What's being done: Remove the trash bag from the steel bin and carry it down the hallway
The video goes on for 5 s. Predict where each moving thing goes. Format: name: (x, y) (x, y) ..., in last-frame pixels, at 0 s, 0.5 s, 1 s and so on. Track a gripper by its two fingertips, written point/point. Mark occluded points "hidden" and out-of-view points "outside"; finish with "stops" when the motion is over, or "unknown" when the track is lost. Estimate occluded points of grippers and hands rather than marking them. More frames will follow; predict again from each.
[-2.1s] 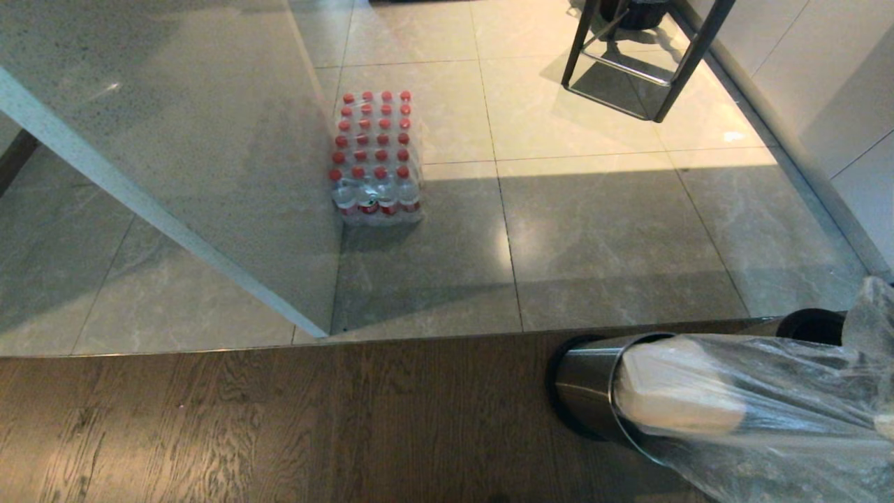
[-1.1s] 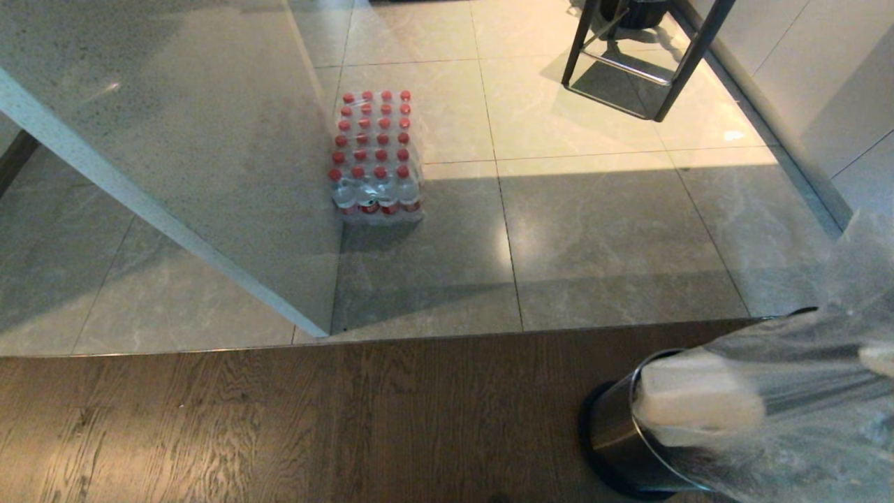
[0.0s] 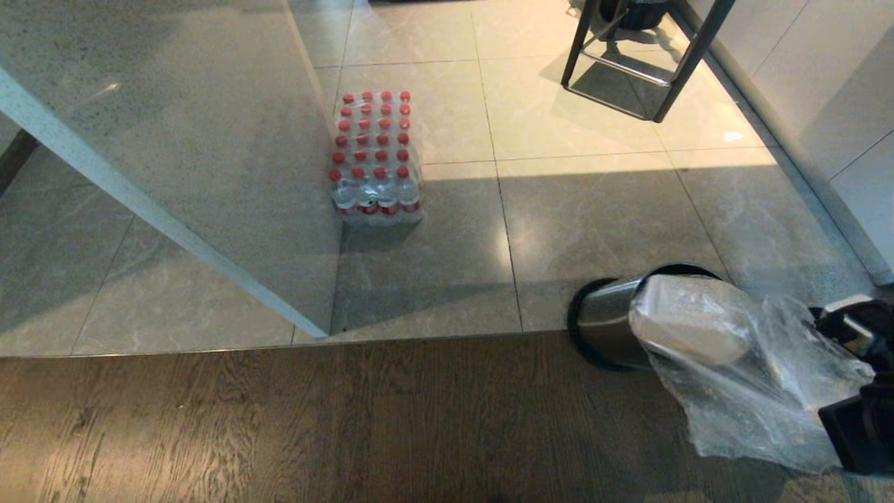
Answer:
clear plastic trash bag with trash: (751, 369) (757, 366) (764, 373) (762, 351) (761, 344) (778, 320) (791, 288) (797, 288) (793, 297) (793, 347) (792, 432)
steel bin with black base: (654, 319) (660, 334) (664, 340) stops
robot's right gripper: (806, 408)/(808, 407) (809, 399)/(811, 398) (817, 416)/(819, 415) (813, 384)/(816, 383) (808, 348)/(811, 348) (808, 302)/(810, 301) (822, 222)/(824, 222) (868, 195)/(871, 195) outside outside outside

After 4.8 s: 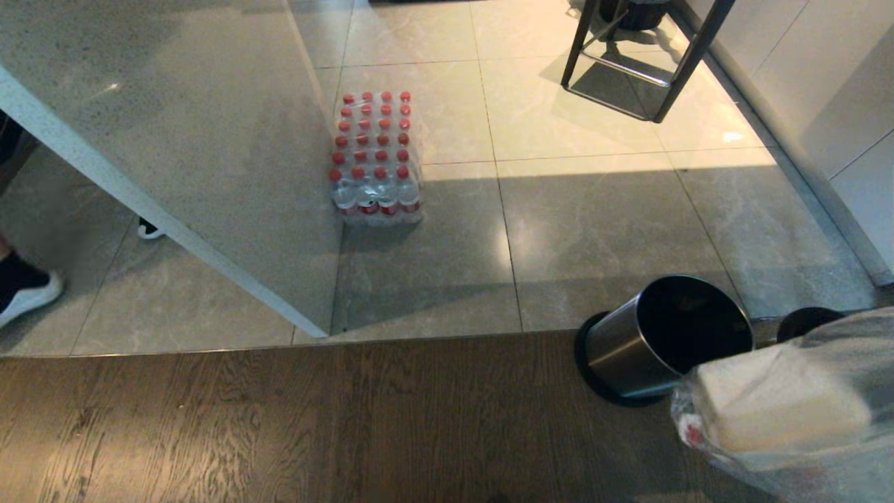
clear plastic trash bag with trash: (799, 414) (782, 459) (773, 480) (774, 477) (771, 482) (771, 479) (771, 482) (771, 475) (772, 484) stops

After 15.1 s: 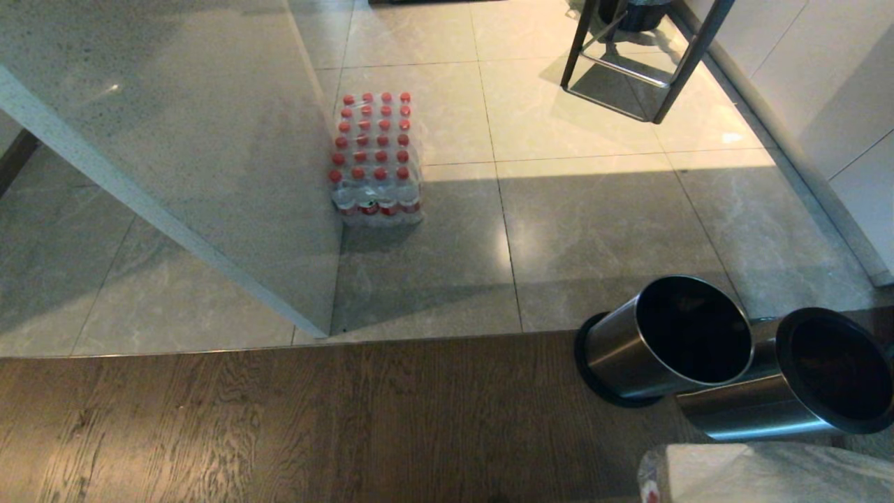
clear plastic trash bag with trash: (771, 482) (771, 482) (771, 482) (771, 482) (771, 482) (771, 482) (771, 482) (771, 482) (775, 487) (792, 491) (825, 495)
steel bin with black base: (665, 341) (665, 341) (665, 341) (665, 341) (665, 341) (665, 341) (665, 341) (664, 342) (655, 357) (646, 374) (639, 393)

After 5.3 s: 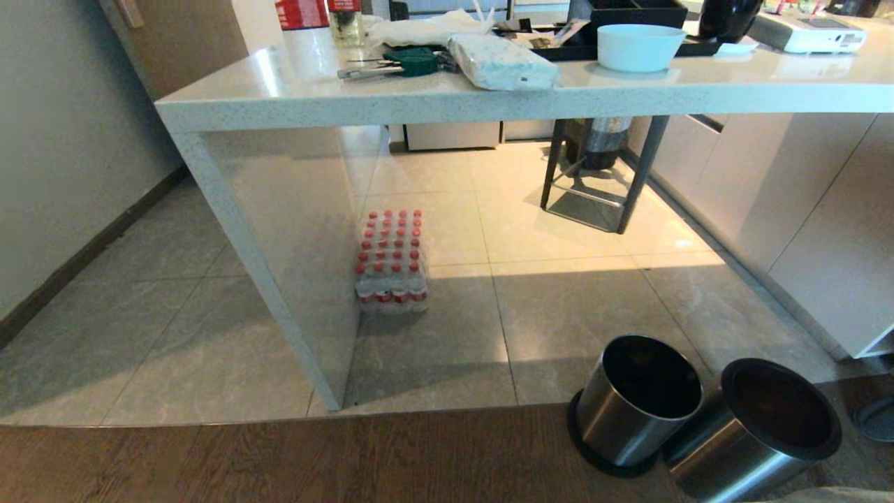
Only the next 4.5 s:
steel bin with black base: (634, 405) (633, 411) (641, 412) (673, 411) (715, 409) (755, 408) (794, 406) (830, 404) (855, 403) (866, 407)

